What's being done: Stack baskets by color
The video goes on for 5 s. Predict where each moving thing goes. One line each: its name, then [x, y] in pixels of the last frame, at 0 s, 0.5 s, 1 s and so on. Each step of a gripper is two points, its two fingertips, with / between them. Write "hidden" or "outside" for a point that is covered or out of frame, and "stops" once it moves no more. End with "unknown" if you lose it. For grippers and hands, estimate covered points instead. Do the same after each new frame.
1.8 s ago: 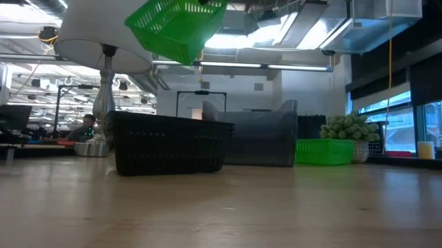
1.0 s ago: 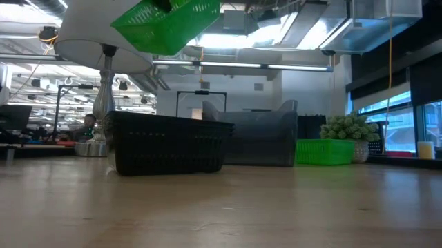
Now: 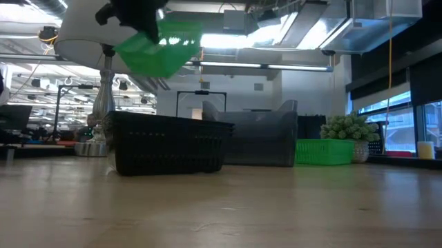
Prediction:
green plastic basket: [160, 48] [157, 68] [154, 89] [152, 106] [152, 115] [152, 113] [153, 104] [154, 111] [153, 116] [150, 118] [152, 121]
robot's left gripper: [160, 40]/[160, 40] [144, 64]/[144, 64] [144, 85]/[144, 85] [147, 89]/[147, 89] [151, 103]/[151, 103] [154, 88]/[154, 88] [152, 88]/[152, 88] [153, 95]/[153, 95] [157, 101]/[157, 101] [162, 112]/[162, 112] [168, 122]/[168, 122]

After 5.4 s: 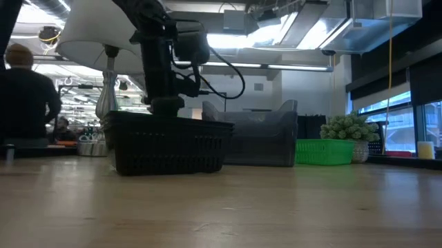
robot's left gripper: [166, 137]/[166, 137] [171, 138]/[171, 138] [172, 129]/[174, 131] [163, 118]/[164, 120] [161, 122]/[162, 124] [160, 125]/[162, 126] [157, 132]/[158, 134] [156, 132]/[158, 134] [154, 140]/[155, 141] [155, 134]/[155, 134] [150, 100]/[150, 100]

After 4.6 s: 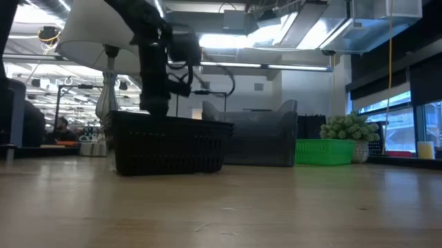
green plastic basket: hidden hidden [154, 110] [159, 122] [159, 125] [154, 124] [148, 127] hidden hidden hidden hidden
robot's left gripper: [159, 129]/[159, 129] [141, 95]/[141, 95] [115, 107]/[115, 107] [121, 110]/[120, 110] [128, 109]/[124, 109] [128, 106]/[123, 107] [129, 106]/[127, 107] [135, 106]/[129, 107] [131, 108]/[126, 108] [145, 33]/[142, 32] outside
robot's right gripper: outside outside outside outside outside outside outside outside outside outside [282, 58]/[291, 59]

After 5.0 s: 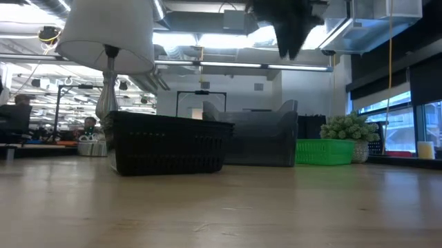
green plastic basket: [323, 152] [323, 152] [323, 152] [322, 152] [319, 152] [313, 152] [278, 117] [237, 73] [195, 29] [155, 56] [151, 90]
gray translucent bin: [250, 136] [250, 136] [250, 136] [248, 136] [243, 136] [241, 136] [240, 136] [239, 136] [238, 136] [238, 136] [243, 136]
robot's right gripper: [282, 58]/[291, 59] [317, 98]/[321, 98] [317, 131]/[322, 130] [315, 146]/[319, 147] [305, 151]/[310, 152] [306, 150]/[307, 151] [317, 131]/[318, 131] [293, 72]/[293, 72] outside [144, 30]/[145, 31] [155, 77]/[155, 78]

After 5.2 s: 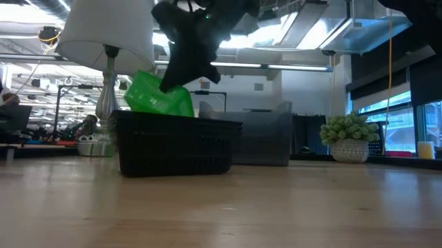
green plastic basket: [160, 101] [178, 111] [178, 114] [180, 114] [180, 112] hidden hidden hidden hidden hidden hidden
gray translucent bin: [246, 136] [262, 136] stops
robot's right gripper: [162, 90]/[162, 90] [177, 100]/[179, 101] [175, 99]/[176, 100] [177, 100]/[177, 100] [177, 97]/[178, 97] [182, 102]/[186, 101] [188, 90]/[191, 91] [226, 5]/[226, 5] outside outside outside

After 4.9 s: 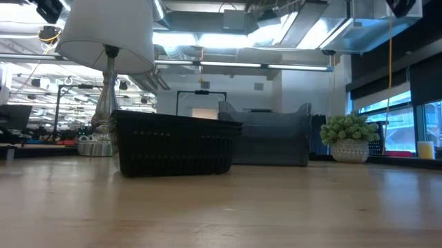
robot's left gripper: outside outside outside outside [76, 40]/[76, 40] stops
robot's right gripper: outside outside outside [426, 0]/[426, 0] [431, 22]/[431, 22] stops

